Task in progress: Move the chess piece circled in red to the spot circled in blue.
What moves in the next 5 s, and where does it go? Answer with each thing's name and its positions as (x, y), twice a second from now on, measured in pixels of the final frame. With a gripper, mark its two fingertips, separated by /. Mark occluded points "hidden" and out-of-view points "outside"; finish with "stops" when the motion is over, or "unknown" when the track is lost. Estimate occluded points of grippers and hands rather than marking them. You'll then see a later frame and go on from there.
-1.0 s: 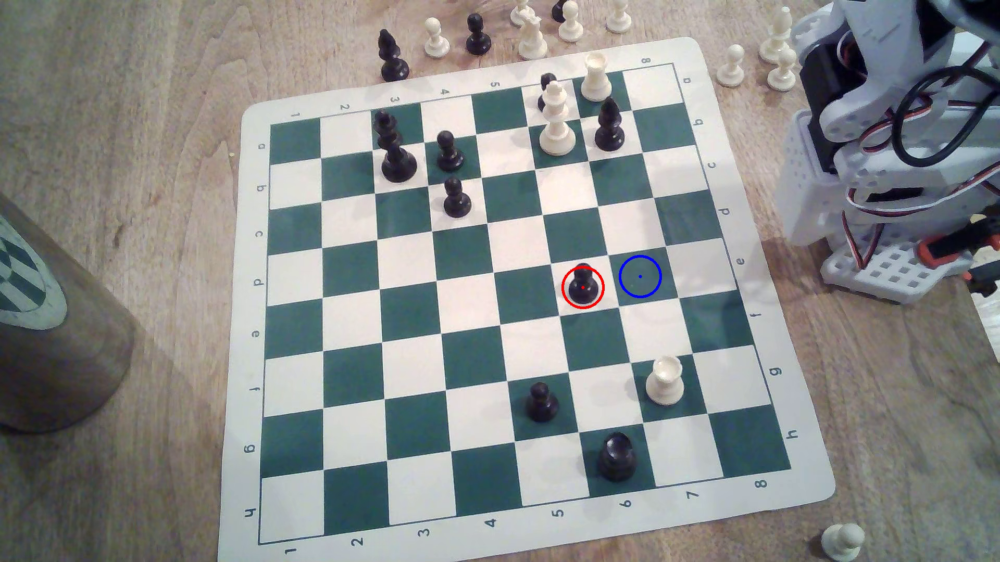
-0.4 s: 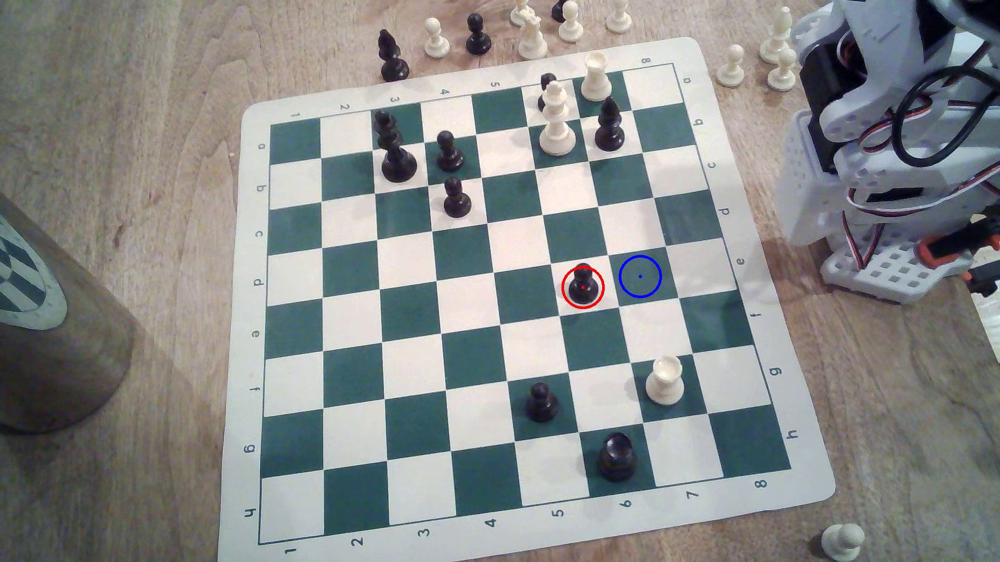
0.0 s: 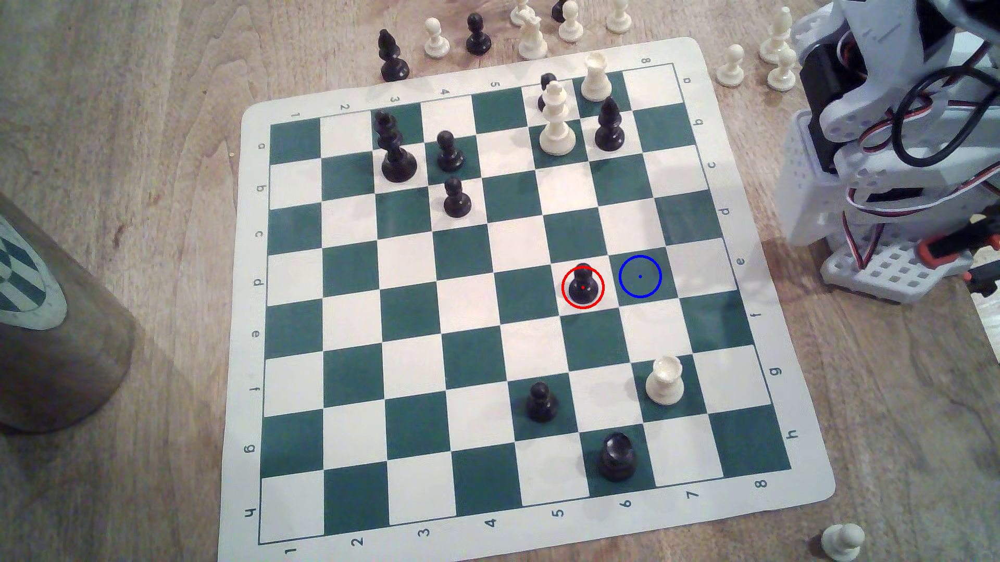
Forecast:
black pawn: (583, 286) (583, 286) (583, 286) (583, 286) (583, 286) (583, 286) (583, 286) (583, 286) (584, 284) (589, 281) (622, 268)
white gripper with orange tips: outside outside outside (583, 123)/(573, 109) (580, 218)/(582, 185) (569, 267)/(571, 230) (582, 305)/(581, 266) (577, 299)/(581, 273) (579, 296)/(582, 276) (586, 292)/(587, 276) (620, 279)/(620, 264)

